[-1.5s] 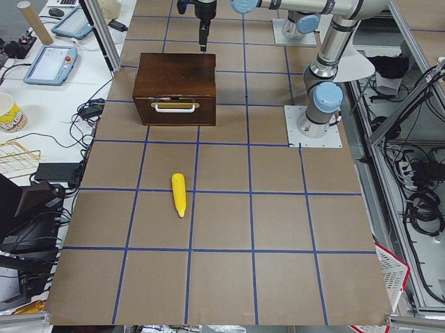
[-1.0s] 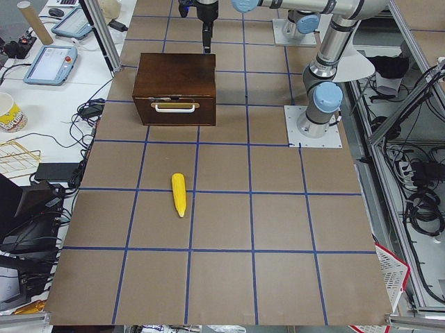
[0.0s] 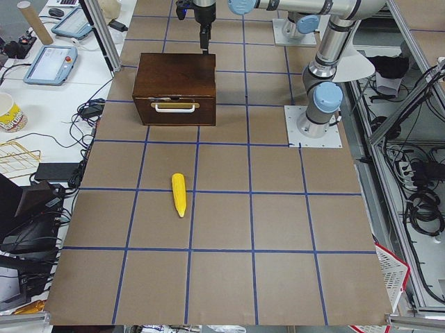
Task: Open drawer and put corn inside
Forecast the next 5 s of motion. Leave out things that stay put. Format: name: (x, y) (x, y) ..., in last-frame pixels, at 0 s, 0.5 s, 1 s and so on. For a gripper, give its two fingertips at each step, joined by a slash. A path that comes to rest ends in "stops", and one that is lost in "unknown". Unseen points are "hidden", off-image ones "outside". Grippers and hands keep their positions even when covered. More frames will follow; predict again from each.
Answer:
robot's left gripper: (206, 55)/(208, 41) (191, 64)/(195, 49) (176, 92)/(179, 73) (173, 117)/(176, 97) (174, 124)/(177, 105) (175, 125)/(177, 105) (175, 127)/(177, 107) (177, 128)/(179, 109) (178, 128)/(179, 109) (177, 131)/(178, 112) (176, 136)/(177, 117)

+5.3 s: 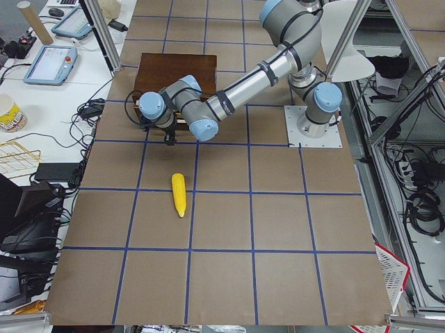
wooden drawer with white handle: (174, 109) (174, 112) (173, 115) (173, 117) stops
robot's left gripper: (175, 140)/(176, 121) (174, 146)/(175, 127) (175, 151)/(176, 131) (176, 155)/(176, 135) (176, 157)/(176, 137) (174, 163)/(175, 142) (173, 175)/(180, 156) (171, 182)/(184, 166) (164, 190)/(184, 181) (164, 190)/(185, 186) (173, 190)/(193, 187)

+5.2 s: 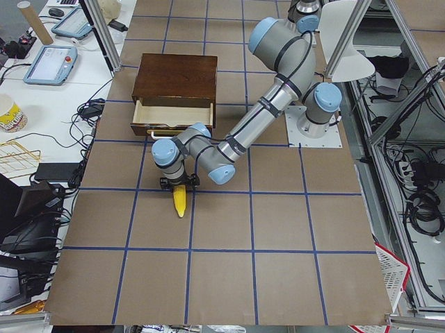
yellow corn cob: (179, 194) (178, 195) (176, 195) (172, 185) (168, 176) (170, 152) (173, 130) (175, 117) (177, 106) (178, 112) (178, 118)
robot's left gripper: (174, 190)/(194, 188) (173, 191)/(188, 190) (174, 191)/(181, 191) (173, 190)/(179, 190) (164, 178)/(170, 177) (162, 148)/(168, 145) (165, 119)/(169, 115) (168, 107)/(168, 102) (174, 111)/(174, 106) (175, 117)/(176, 112) (175, 121)/(176, 112)

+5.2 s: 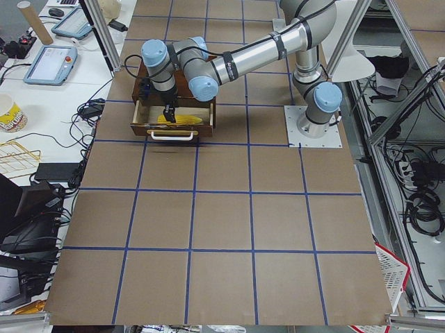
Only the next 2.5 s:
robot's left gripper: (174, 122)/(176, 109) (176, 114)/(179, 98) (184, 89)/(187, 73) (193, 58)/(198, 45) (202, 57)/(206, 44) (203, 57)/(207, 44)

